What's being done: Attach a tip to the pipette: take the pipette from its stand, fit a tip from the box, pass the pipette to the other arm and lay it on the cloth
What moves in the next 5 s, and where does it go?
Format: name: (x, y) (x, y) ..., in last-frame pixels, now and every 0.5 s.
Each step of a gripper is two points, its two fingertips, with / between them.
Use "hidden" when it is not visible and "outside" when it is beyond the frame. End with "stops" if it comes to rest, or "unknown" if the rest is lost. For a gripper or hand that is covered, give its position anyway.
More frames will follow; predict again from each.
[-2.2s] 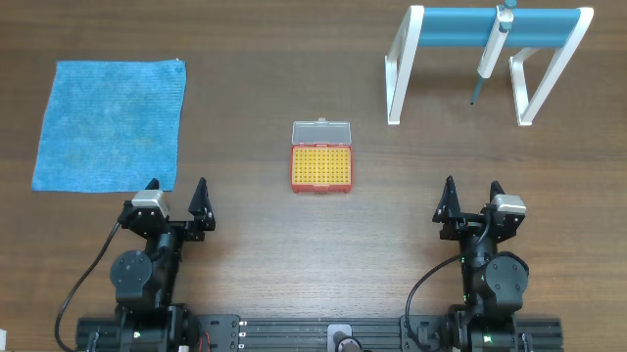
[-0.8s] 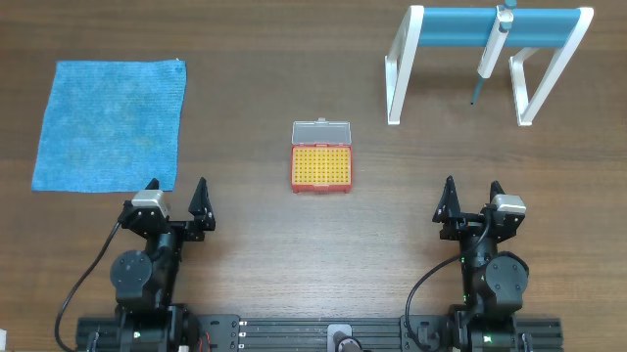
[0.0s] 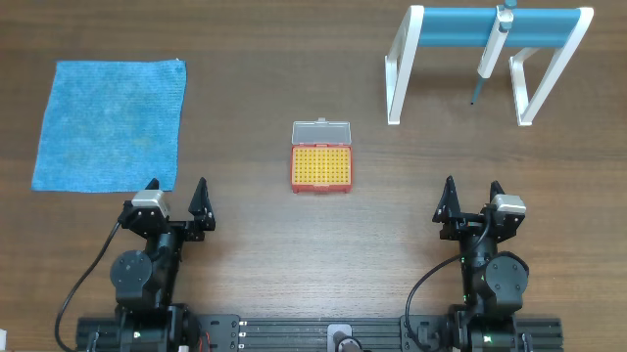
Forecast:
white and blue pipette: (494, 46) (494, 46) (494, 46) (494, 46) (494, 46) (494, 46) (493, 46) (491, 46) (498, 42) (451, 81) (391, 112)
right gripper: (450, 176)/(495, 181) (450, 176)/(495, 181) (449, 176)/(494, 181) (450, 162)/(494, 166) (454, 123)/(499, 127) (458, 85)/(503, 87) (464, 62)/(502, 64) (473, 62)/(495, 64) (483, 56)/(498, 59) (431, 90)/(447, 89) (371, 121)/(387, 117)

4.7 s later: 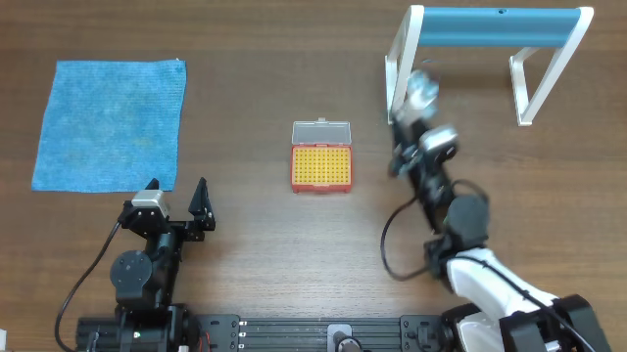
white and blue pipette: (415, 108) (375, 115) (335, 123) (326, 123) (324, 122) (322, 121) (319, 117) (318, 117) (321, 114) (324, 102) (326, 77)
yellow pipette tip: (319, 165) (319, 165) (319, 165) (319, 165) (319, 165) (319, 165) (319, 165) (319, 165) (320, 165) (318, 160) (313, 148)
right gripper: (394, 114)/(409, 110) (356, 125)/(372, 121) (318, 136)/(334, 131) (310, 138)/(325, 133) (309, 138)/(324, 133) (308, 138)/(322, 133) (306, 136)/(320, 130) (305, 136)/(319, 130) (308, 134)/(323, 128) (309, 125)/(325, 118) (304, 104)/(323, 98)

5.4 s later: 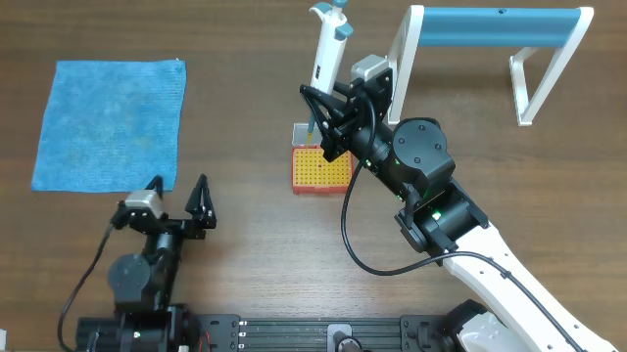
white and blue pipette: (327, 57) (313, 76) (288, 115) (283, 123) (284, 125) (249, 127) (140, 96) (64, 69) (94, 82) (120, 99) (115, 100)
yellow pipette tip: (309, 139) (297, 168) (290, 213) (289, 221) (287, 230) (276, 207) (183, 172) (106, 144) hidden hidden hidden
left gripper: (160, 176)/(203, 174) (207, 159)/(213, 168) (242, 100)/(239, 116) (296, 94)/(284, 104) (307, 104)/(297, 108) (261, 102)/(252, 108) (137, 69)/(128, 77) (59, 43)/(46, 51) (97, 61)/(83, 64) (126, 79)/(113, 79) (121, 81)/(108, 81)
right gripper: (301, 87)/(321, 81) (289, 111)/(305, 104) (271, 152)/(283, 143) (268, 160)/(280, 150) (266, 162)/(289, 142) (356, 131)/(381, 126) (419, 138)/(447, 142) (458, 145)/(491, 154) (464, 141)/(500, 152) stops

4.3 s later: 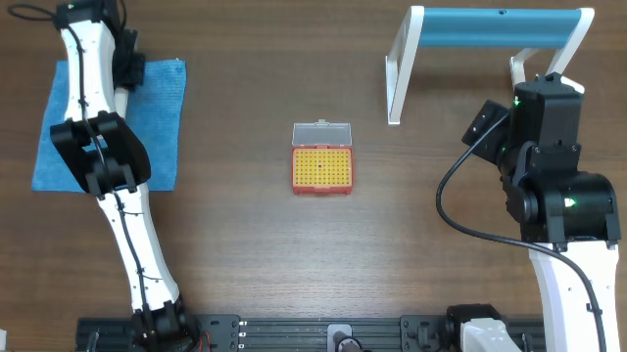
white and blue pipette: (122, 98) (117, 100) (112, 102) (113, 104) (131, 111) stops
left gripper: (128, 78)/(115, 78) (123, 80)/(110, 80) (119, 82)/(105, 82) (122, 86)/(103, 85) (128, 86)/(91, 84) (73, 53)/(33, 66) (144, 148)/(132, 175) (182, 212)/(201, 231) (196, 228)/(218, 232) (150, 163)/(209, 171) (159, 174)/(215, 181)
right gripper: (464, 141)/(500, 152) (463, 140)/(498, 151) (461, 139)/(497, 150) (461, 138)/(496, 149) (479, 127)/(520, 136) (547, 113)/(607, 117) (549, 178)/(602, 202) (550, 210)/(601, 242) stops

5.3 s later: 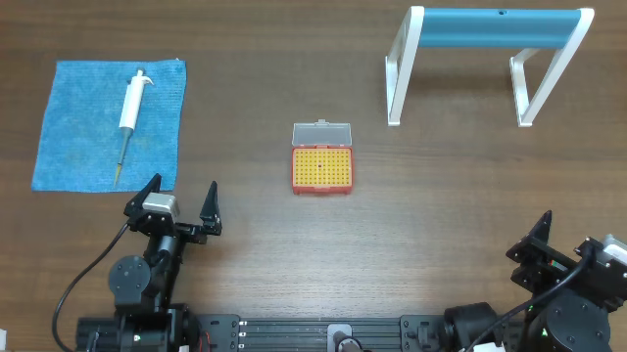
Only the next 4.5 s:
right gripper: (551, 211)/(601, 242) (550, 211)/(601, 242) (496, 192)/(548, 208) (452, 177)/(506, 181) stops

